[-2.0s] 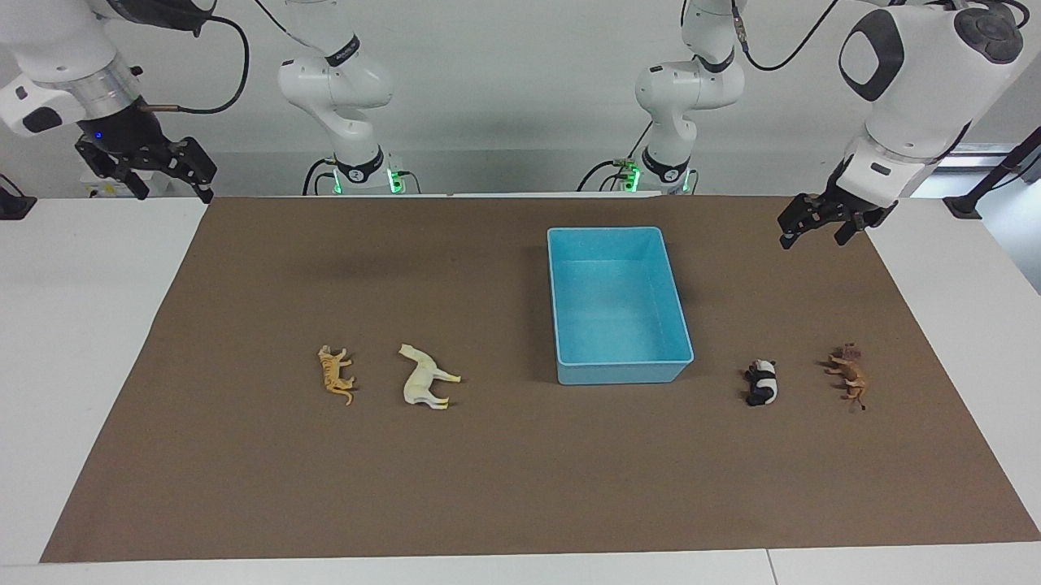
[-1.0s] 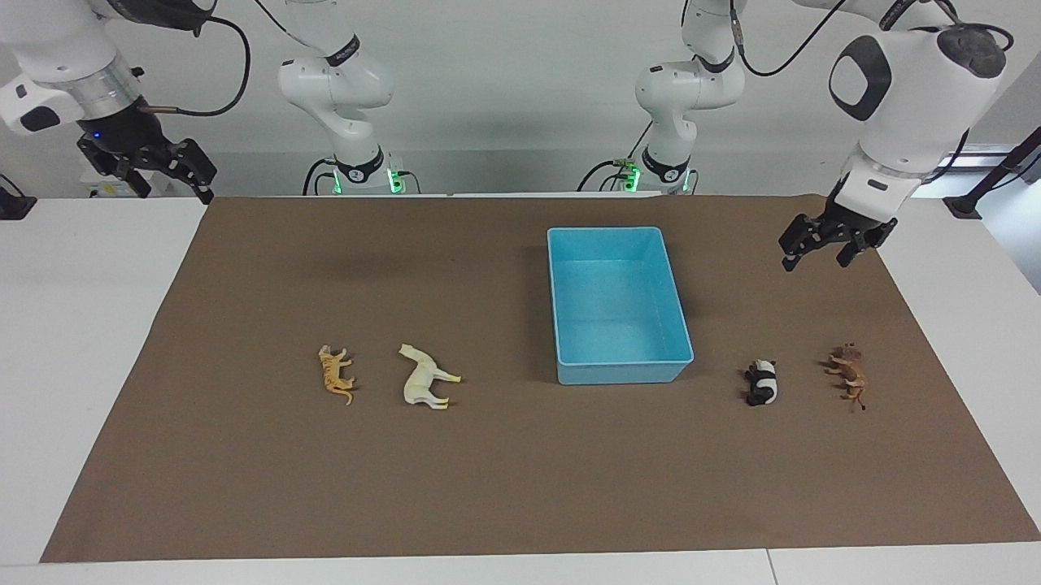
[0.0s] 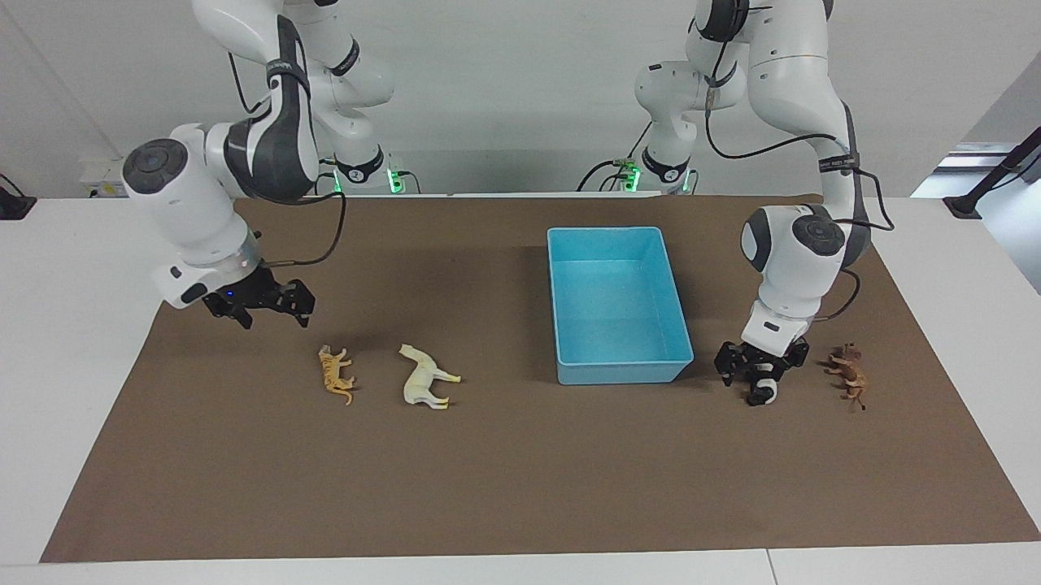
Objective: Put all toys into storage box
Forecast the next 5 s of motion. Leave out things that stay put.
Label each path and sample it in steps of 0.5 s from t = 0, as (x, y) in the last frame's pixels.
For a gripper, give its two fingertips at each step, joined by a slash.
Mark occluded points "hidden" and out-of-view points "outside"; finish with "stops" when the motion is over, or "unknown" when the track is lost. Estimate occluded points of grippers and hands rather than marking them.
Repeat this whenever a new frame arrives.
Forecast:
orange toy tiger: (337, 374) (337, 374) (337, 374) (336, 374) (334, 376) (318, 358) (310, 350) (328, 347) (501, 298) (577, 281) (609, 295)
black and white toy panda: (761, 382) (761, 382) (761, 382) (763, 382) (779, 375) (701, 318) (616, 315) (589, 317) stops
robot's left gripper: (743, 384)/(789, 379) (743, 388)/(789, 383) (739, 388)/(784, 383) (749, 390)/(773, 386) (769, 383)/(791, 378) (712, 314)/(734, 306) (604, 287)/(633, 277) (644, 289)/(690, 275) (822, 304)/(875, 300) (837, 348)/(886, 348) (833, 367)/(881, 366)
robot's right gripper: (268, 347)/(320, 345) (293, 380)/(343, 372) (304, 380)/(350, 366) (313, 381)/(350, 368) (321, 378)/(348, 371) (305, 352)/(338, 346) (297, 346)/(330, 340) (314, 342)/(347, 339) (494, 292)/(526, 292) (583, 289)/(612, 289) (583, 284)/(629, 289)

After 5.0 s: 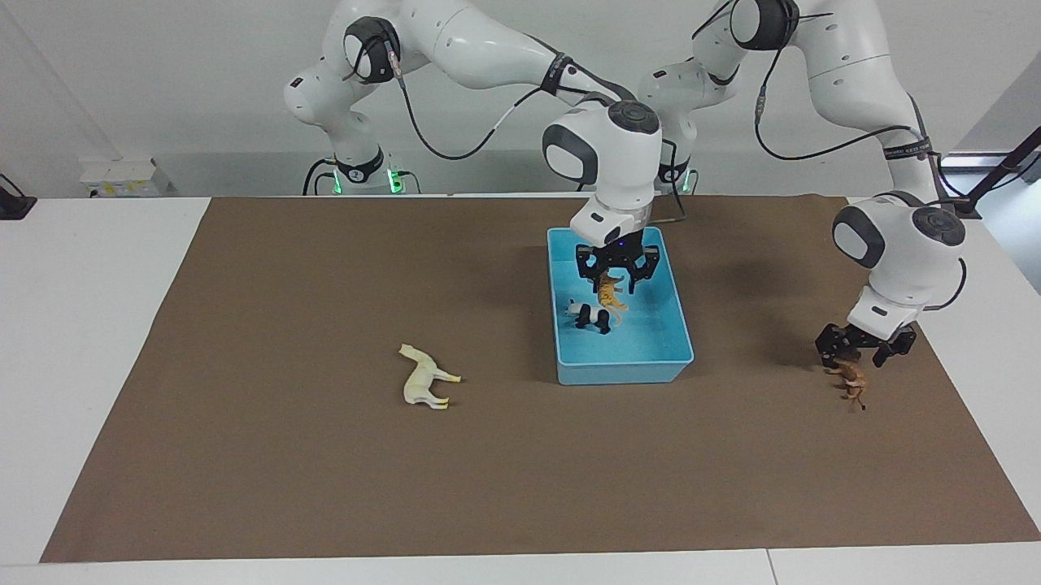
orange toy tiger: (610, 294) (582, 333) stops
cream toy horse: (426, 377) (426, 377) (426, 377) (426, 377) (426, 379) (426, 380) (425, 383) (448, 337) (585, 305) (622, 301) (608, 338)
brown toy lion: (847, 374) (848, 373) (850, 367) (839, 337) (736, 302) (653, 282) (637, 318) stops
robot's left gripper: (834, 367)/(881, 365) (823, 370)/(864, 369) (832, 365)/(863, 363) (849, 343)/(881, 337) (702, 301)/(732, 290) (622, 284)/(659, 271) (632, 283)/(675, 267) (778, 268)/(825, 257) (820, 214)/(870, 205) (815, 217)/(866, 208) (811, 220)/(862, 211)
robot's right gripper: (584, 284)/(629, 289) (502, 291)/(554, 302) (405, 353)/(453, 369) (392, 371)/(437, 382) (393, 378)/(437, 389) (389, 384)/(432, 395) (407, 392)/(427, 397) (441, 348)/(444, 349) (606, 316)/(606, 316) (608, 308)/(628, 313) (581, 256)/(630, 269)

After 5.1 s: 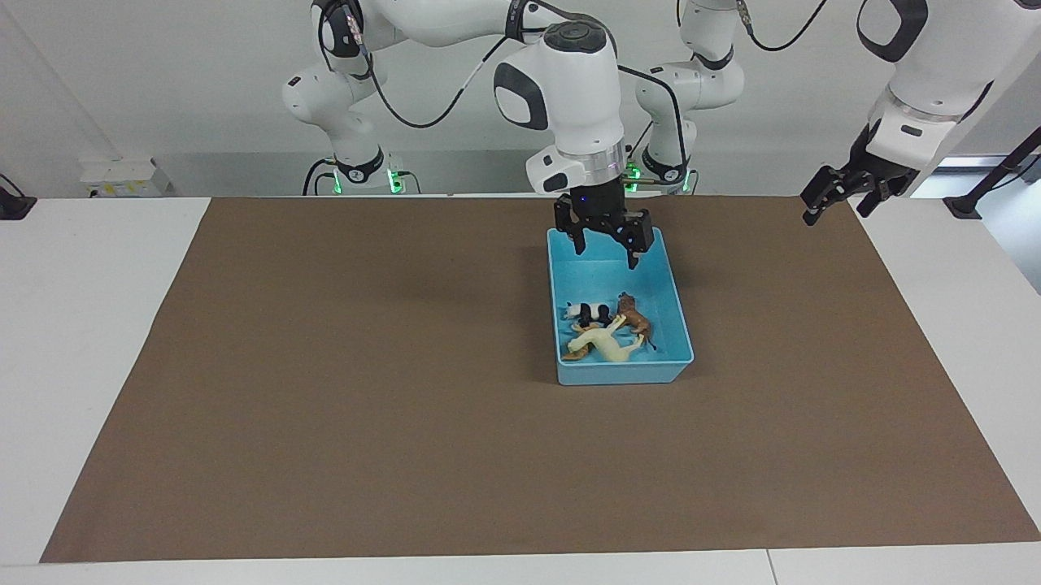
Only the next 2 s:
robot's right gripper: (580, 256)/(628, 270) (427, 279)/(480, 292) (173, 274)/(239, 272) (155, 190)/(216, 188) (153, 180)/(214, 180)

